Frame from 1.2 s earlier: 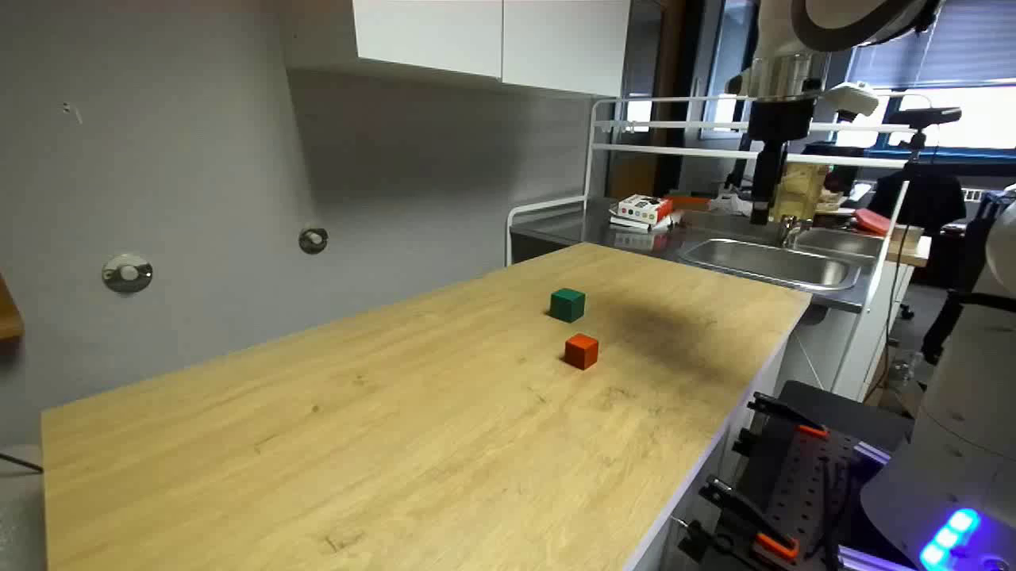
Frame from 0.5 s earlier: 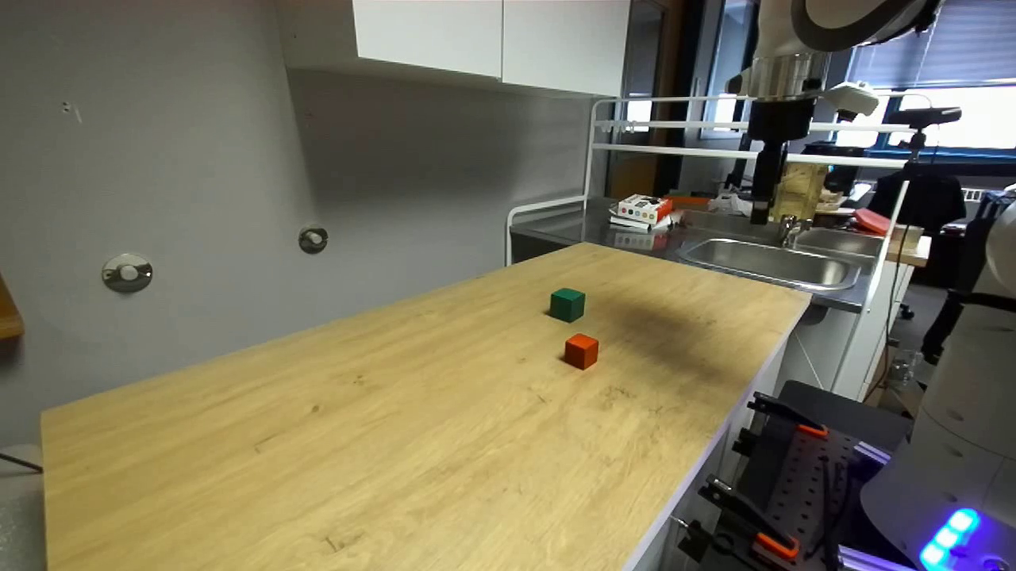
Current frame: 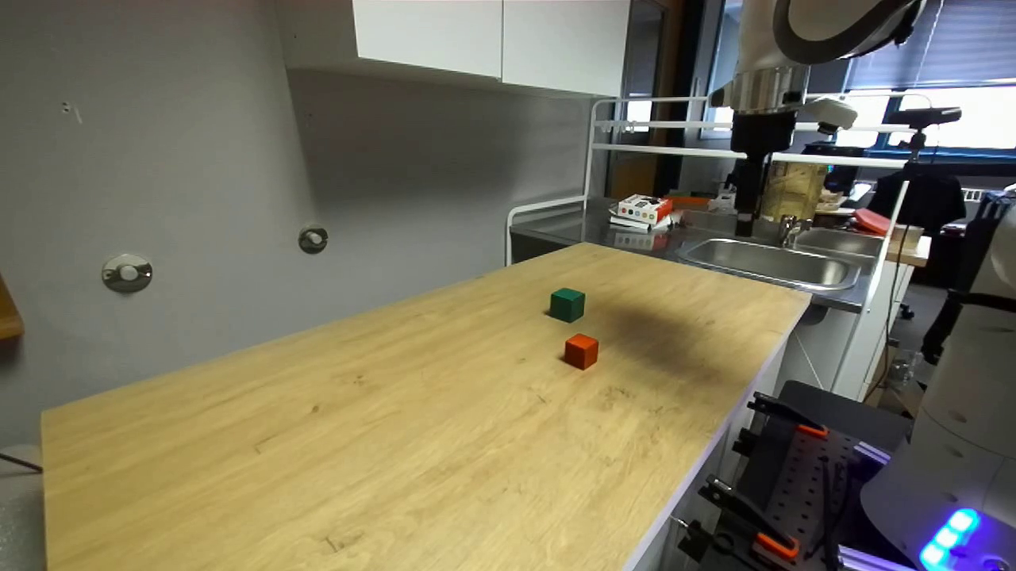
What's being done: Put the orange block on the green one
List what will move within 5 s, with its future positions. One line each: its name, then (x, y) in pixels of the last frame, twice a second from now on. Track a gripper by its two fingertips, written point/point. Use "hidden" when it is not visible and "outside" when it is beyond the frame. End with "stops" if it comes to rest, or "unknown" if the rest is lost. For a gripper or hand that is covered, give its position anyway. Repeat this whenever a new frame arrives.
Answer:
orange block: (581, 351) (581, 351) (581, 351) (581, 351) (581, 351) (576, 343) (561, 309) (555, 272) (563, 259) (567, 270) (567, 279)
gripper: (749, 220)/(741, 235) (692, 260)/(686, 278) (645, 304)/(639, 326) (600, 324)/(588, 348) (584, 346)/(571, 365) (577, 344)/(568, 354) (559, 308)/(550, 317) (553, 266)/(543, 273) (566, 257)/(555, 264) (571, 274)/(560, 280) (570, 281)/(559, 287)

